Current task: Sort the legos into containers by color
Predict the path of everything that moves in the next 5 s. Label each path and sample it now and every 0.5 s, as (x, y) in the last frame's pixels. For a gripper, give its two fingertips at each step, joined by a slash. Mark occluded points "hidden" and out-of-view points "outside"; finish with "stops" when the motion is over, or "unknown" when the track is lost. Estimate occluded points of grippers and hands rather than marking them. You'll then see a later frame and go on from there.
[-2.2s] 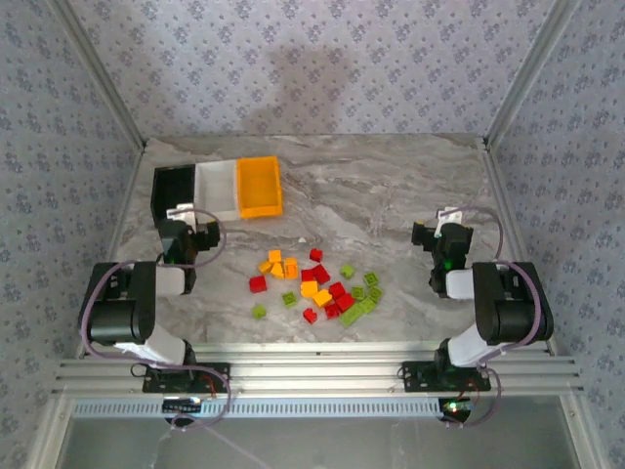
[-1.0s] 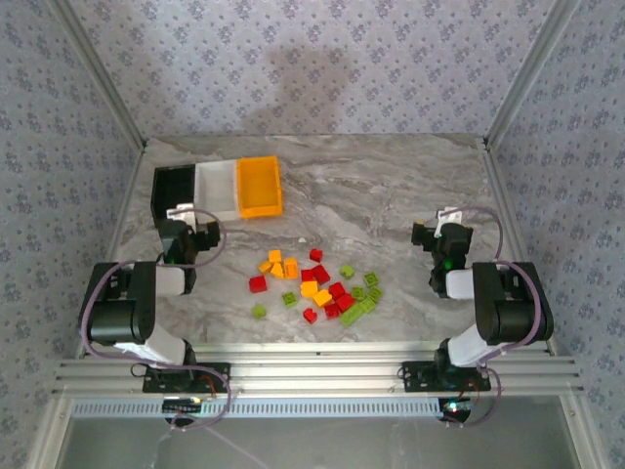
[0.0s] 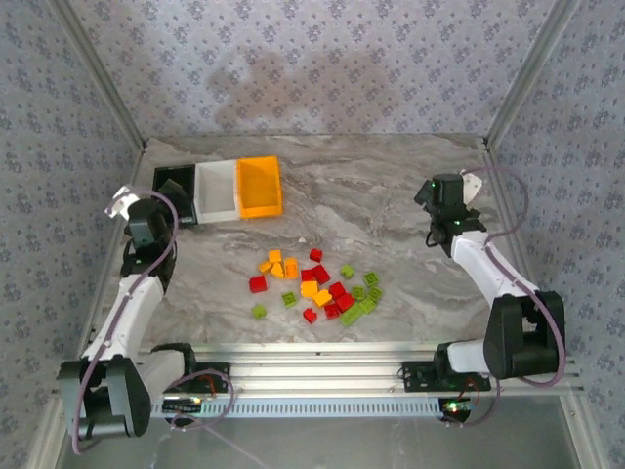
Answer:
black, white and orange three-bin tray: (218, 191) (218, 191) (218, 191) (221, 191) (259, 200) (290, 208) (302, 212) (313, 216) stops
robot's left gripper: (144, 213)/(167, 186) (184, 224)/(204, 199) (198, 245)/(217, 222) (201, 246)/(219, 223) (205, 248)/(224, 226) (217, 251)/(239, 231) (217, 253)/(240, 233) (218, 253)/(242, 235) (229, 257)/(254, 241) (231, 263)/(256, 248) (229, 264)/(255, 249)
robot's right gripper: (430, 190)/(461, 210) (331, 196)/(361, 201) (267, 181)/(290, 182) (278, 190)/(289, 191) (313, 200)/(318, 200) (367, 214)/(372, 214) (375, 216)/(380, 217) (366, 214)/(383, 215) (356, 237)/(381, 242) (372, 225)/(395, 232) (364, 208)/(386, 215)

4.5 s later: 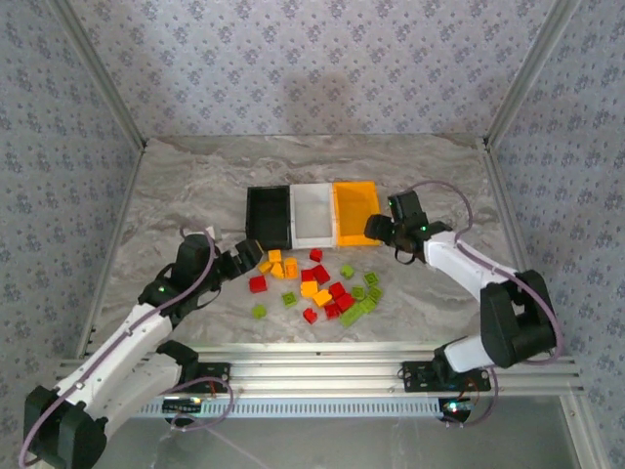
green lego brick: (371, 279) (371, 279) (371, 279) (371, 279) hidden hidden hidden (358, 209) stops
robot's left gripper: (231, 263)/(257, 248) (229, 263)/(255, 248) (229, 267)/(256, 252) (228, 264)/(254, 250) (229, 266)/(255, 252) (229, 266)/(255, 252) (225, 270)/(252, 255) (220, 279)/(249, 265) (237, 290)/(264, 285) (245, 310)/(267, 309) (249, 309)/(260, 308)
robot's right gripper: (372, 228)/(395, 236) (365, 207)/(387, 214) (357, 216)/(378, 223) (359, 252)/(382, 257) (365, 281)/(387, 283) (373, 277)/(387, 279) (364, 239)/(374, 241) (346, 203)/(366, 206) (343, 220)/(367, 222) (351, 235)/(375, 238) (354, 238)/(378, 241)

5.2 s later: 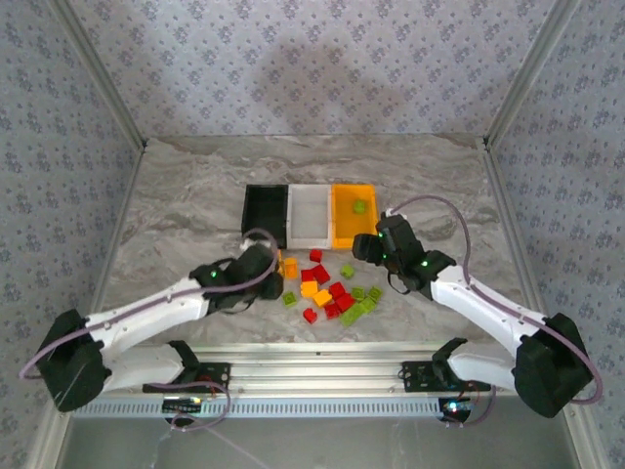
robot's left gripper: (266, 283)/(277, 283) (343, 211)/(354, 212) (349, 201)/(370, 204) (288, 242)/(315, 244) (239, 290)/(266, 288) (245, 285)/(262, 284) (261, 274)/(275, 273) (306, 212)/(320, 212) (306, 205)/(328, 205) (279, 242)/(305, 243) (277, 260)/(299, 263)
robot's right gripper: (359, 242)/(383, 246) (375, 262)/(398, 268) (382, 263)/(406, 271) (377, 265)/(401, 273) (375, 265)/(399, 272) (376, 264)/(399, 271) (376, 263)/(400, 270) (379, 266)/(402, 273) stops

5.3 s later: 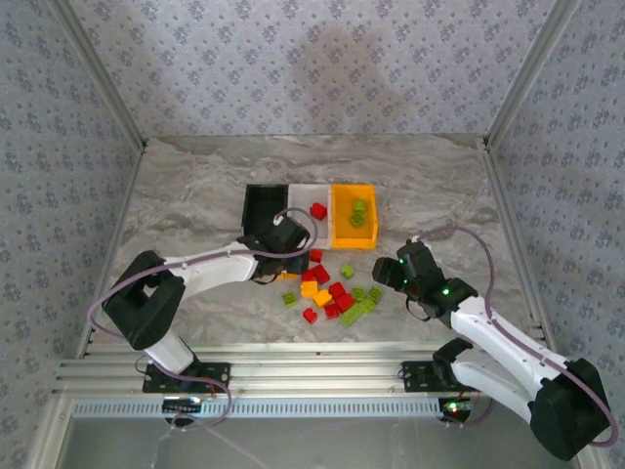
small orange lego brick: (277, 271) (277, 271) hidden hidden (258, 288) hidden hidden hidden hidden (275, 220) (275, 220)
long orange lego brick: (290, 268) (281, 277) (270, 289) (269, 290) (269, 289) (269, 293) (270, 299) stops
robot's left gripper: (281, 257)/(301, 259) (281, 257)/(295, 259) (258, 272)/(278, 274) (241, 288)/(265, 289) (238, 277)/(259, 274) (245, 278)/(261, 276) (229, 286)/(248, 283) (238, 287)/(248, 286) (256, 221)/(266, 220) (253, 212)/(273, 210) (265, 222)/(299, 221)

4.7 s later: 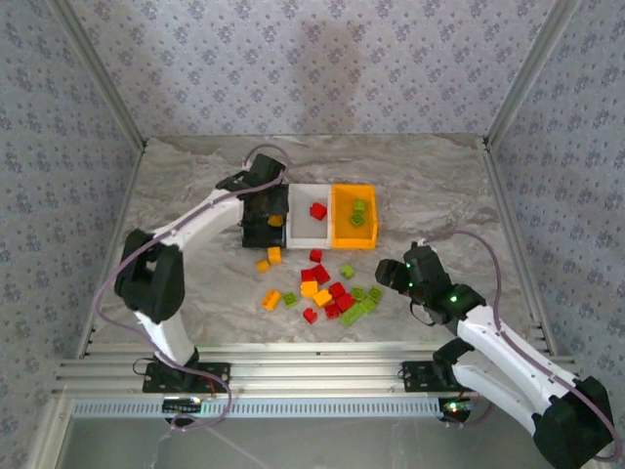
green lego brick: (347, 272) (347, 272) hidden hidden hidden (352, 219) (350, 222) hidden hidden (350, 224) (350, 224)
robot's left gripper: (254, 207)/(279, 203) (261, 250)/(295, 249) (246, 272)/(278, 269) (242, 273)/(274, 269) (239, 275)/(271, 270) (237, 281)/(269, 275) (239, 287)/(269, 284) (253, 295)/(278, 298) (254, 293)/(275, 297) (263, 287)/(273, 289) (251, 228)/(261, 227)
robot's right gripper: (382, 268)/(406, 277) (367, 282)/(390, 287) (342, 268)/(361, 268) (341, 269)/(358, 268) (346, 267)/(356, 267) (348, 216)/(358, 217) (340, 198)/(363, 202) (351, 222)/(373, 226) (353, 220)/(375, 226) (355, 222)/(378, 228) (358, 233)/(380, 239)

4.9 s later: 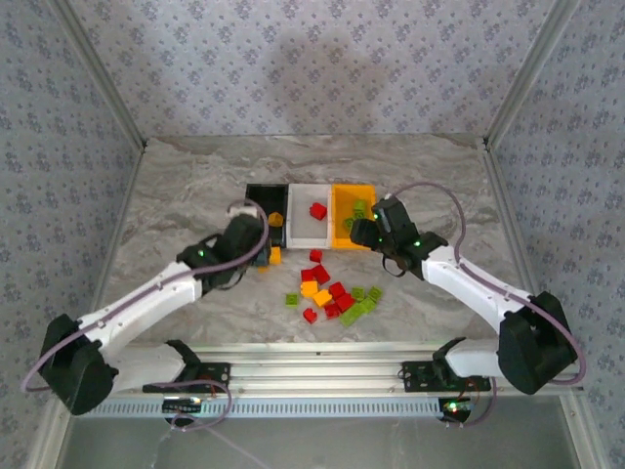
red lego brick: (337, 290) (337, 290) (337, 290) (337, 290) hidden hidden (311, 222) (308, 226) (308, 228) hidden (308, 228)
robot's left gripper: (252, 245)/(263, 245) (257, 212)/(268, 210) (260, 206)/(295, 202) (242, 272)/(274, 267) (235, 272)/(267, 266) (233, 278)/(265, 272) (239, 286)/(271, 281) (268, 295)/(296, 300) (278, 294)/(297, 299) (283, 285)/(294, 288) (338, 210)/(349, 212)
robot's right gripper: (357, 230)/(380, 236) (361, 243)/(385, 249) (345, 269)/(369, 270) (325, 285)/(345, 279) (332, 287)/(341, 284) (318, 227)/(327, 226) (301, 208)/(321, 207) (320, 221)/(343, 221) (336, 231)/(359, 232) (348, 242)/(371, 244) (371, 258)/(394, 264)

